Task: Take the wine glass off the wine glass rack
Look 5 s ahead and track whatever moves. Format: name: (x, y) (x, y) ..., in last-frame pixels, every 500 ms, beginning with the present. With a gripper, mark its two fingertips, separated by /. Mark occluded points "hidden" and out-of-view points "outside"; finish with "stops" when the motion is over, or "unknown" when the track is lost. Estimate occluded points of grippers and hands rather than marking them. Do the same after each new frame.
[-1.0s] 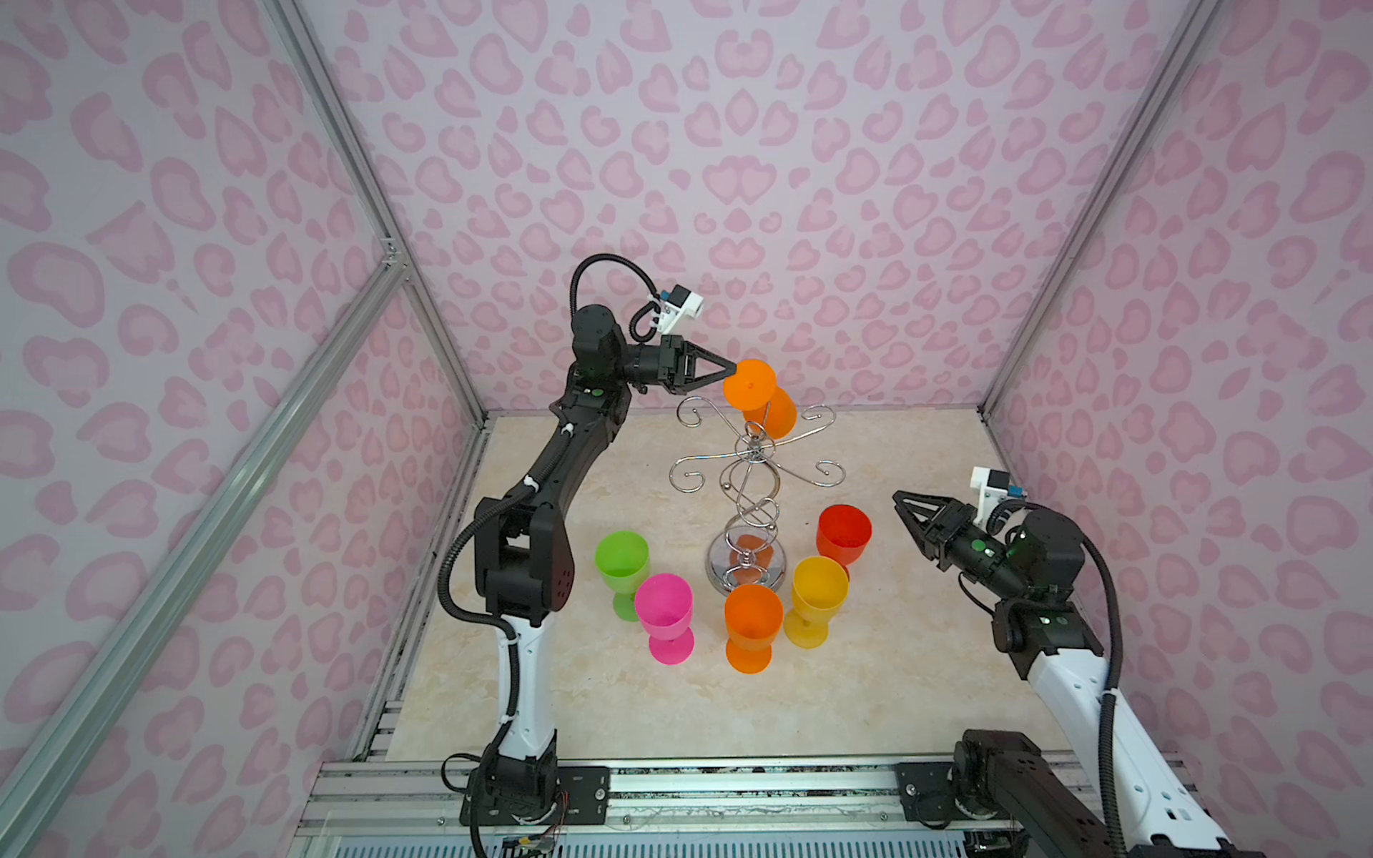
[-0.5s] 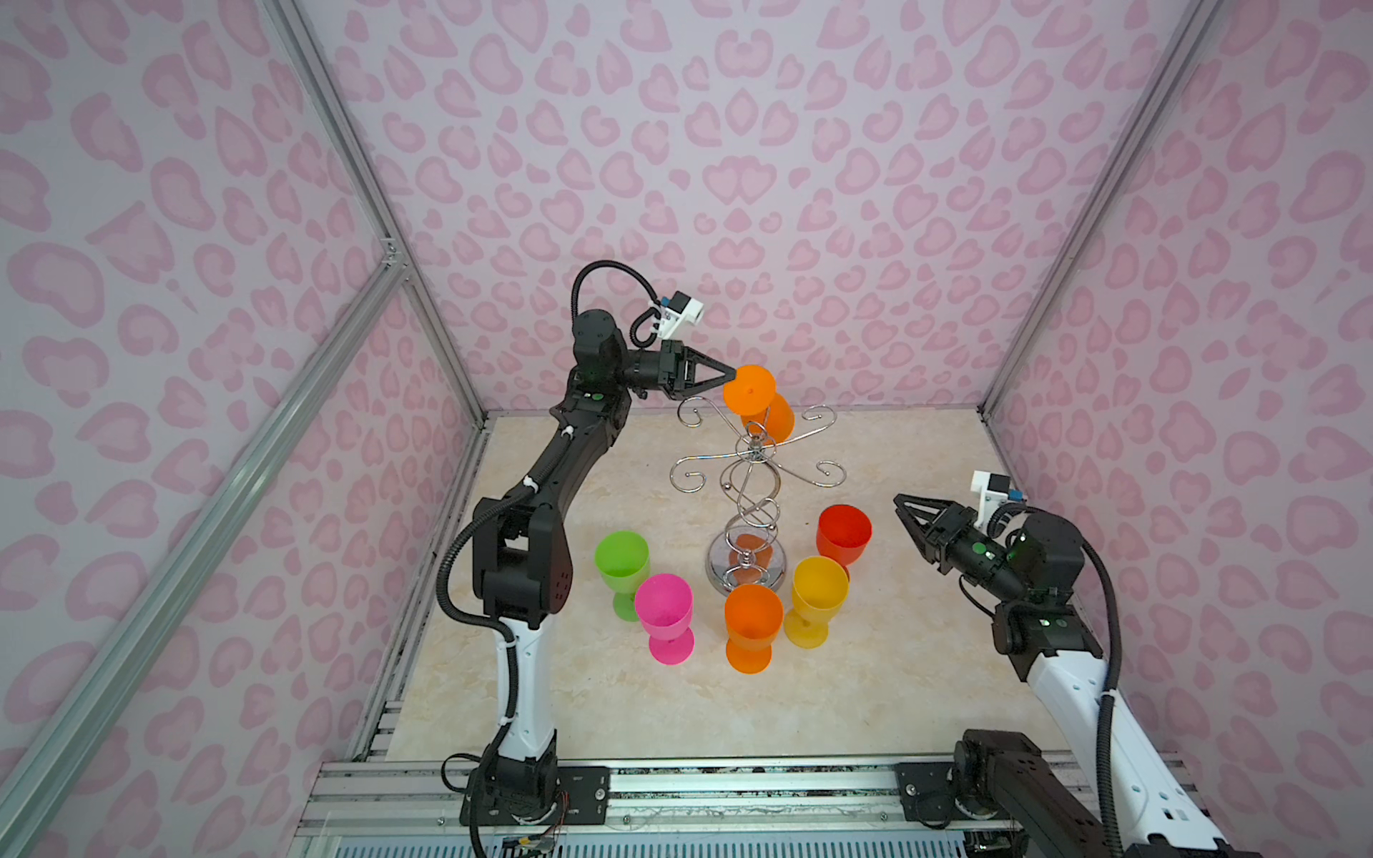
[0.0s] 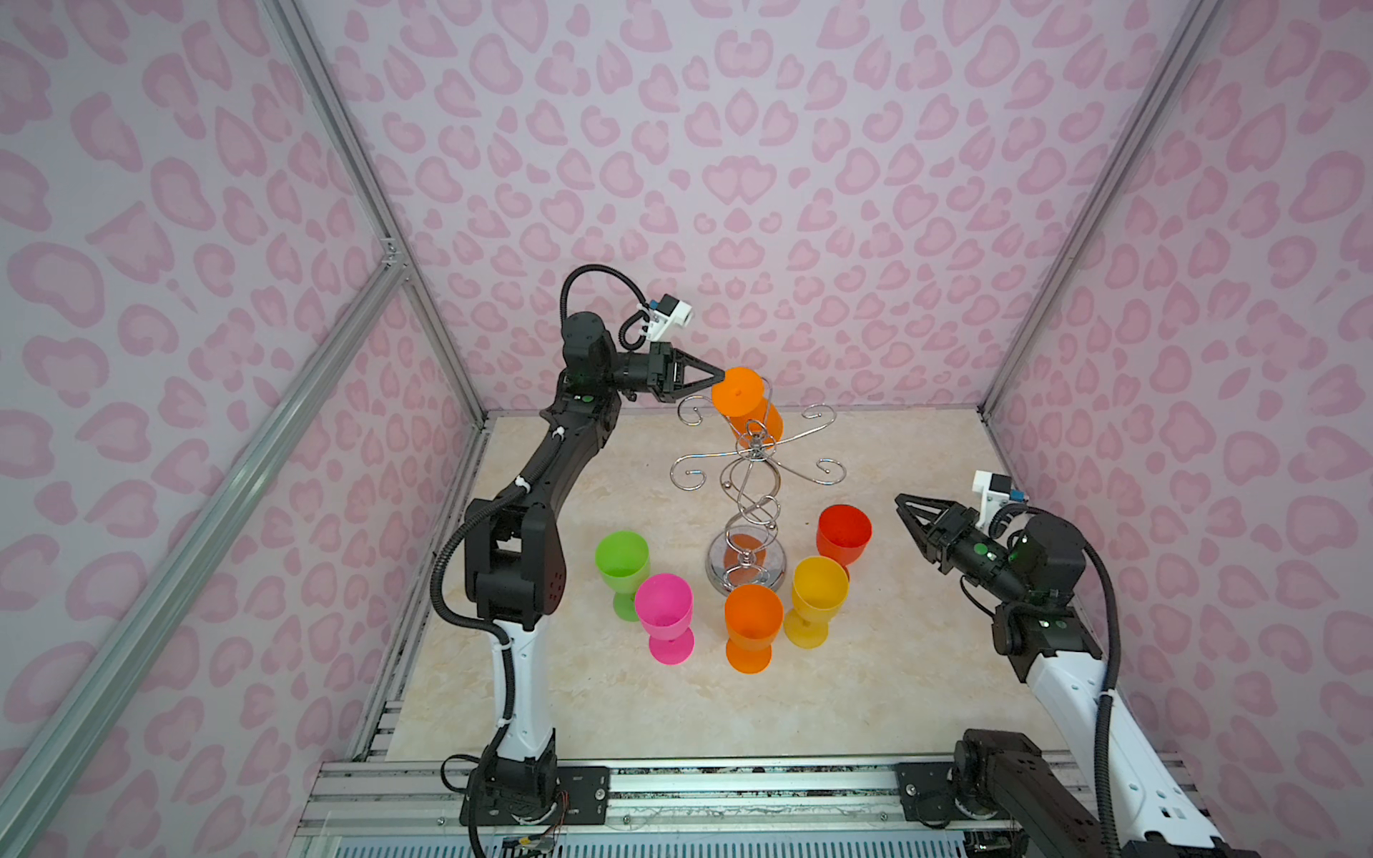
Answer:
orange plastic wine glass: (751, 410) (731, 401) (694, 365) (677, 317) (706, 292) (793, 345) (838, 373) (856, 391) (877, 389) (922, 333) (913, 379)
robot's left gripper: (722, 376)/(722, 375) (705, 368)/(705, 367) (662, 334)/(662, 333) (641, 294)/(641, 293) (651, 269)/(650, 269) (727, 334)/(726, 334) (760, 351)/(758, 350) (781, 362)/(779, 361) (792, 360)/(784, 355) (802, 374)/(774, 362) (750, 381)/(734, 396)
robot's right gripper: (898, 497)/(899, 506) (900, 496)/(900, 506) (900, 498)/(901, 507) (907, 491)/(908, 499) (932, 455)/(931, 459) (937, 419)/(930, 415) (917, 413)/(904, 405) (904, 418)/(893, 409) (913, 424)/(913, 424) (954, 358)/(953, 358) (924, 392)/(925, 392)

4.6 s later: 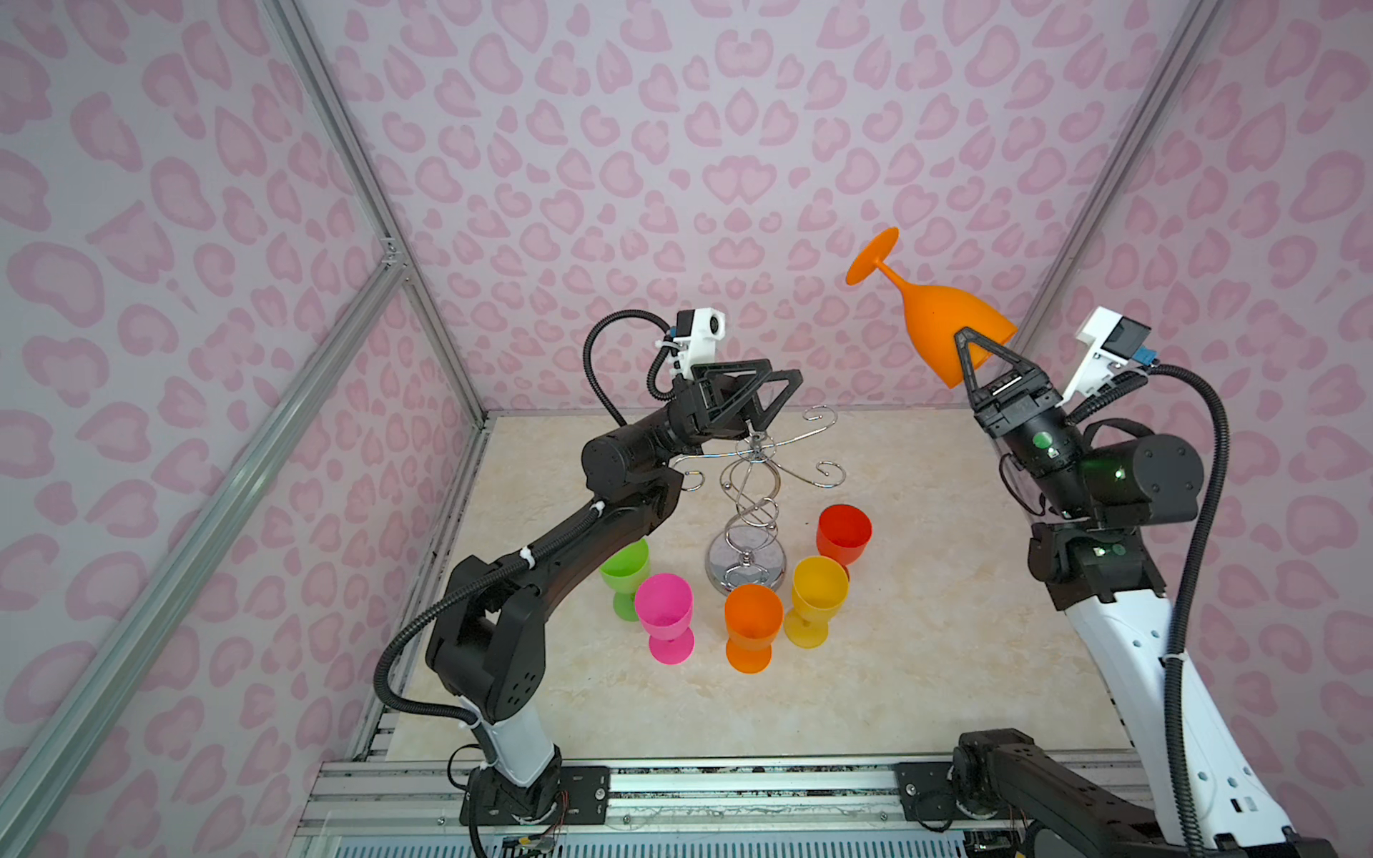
orange plastic wine glass: (937, 313) (907, 395) (877, 477) (868, 492) stops
robot's left gripper: (798, 376)/(769, 368) (736, 386)/(725, 404) (710, 413)/(714, 435) (716, 415)/(721, 434) (719, 418)/(725, 437) (657, 405)/(674, 420) (508, 448)/(555, 437) (502, 505)/(543, 495) (519, 522)/(556, 515) (515, 529)/(557, 519) (509, 540)/(561, 526)
robot's right gripper: (960, 332)/(960, 332) (904, 418)/(905, 419) (859, 484)/(859, 484) (843, 491)/(843, 491) (836, 485)/(846, 484) (875, 447)/(888, 447) (941, 477)/(963, 478) (956, 510)/(983, 516) (945, 518)/(970, 525) (936, 531)/(960, 536) (935, 529)/(960, 534)

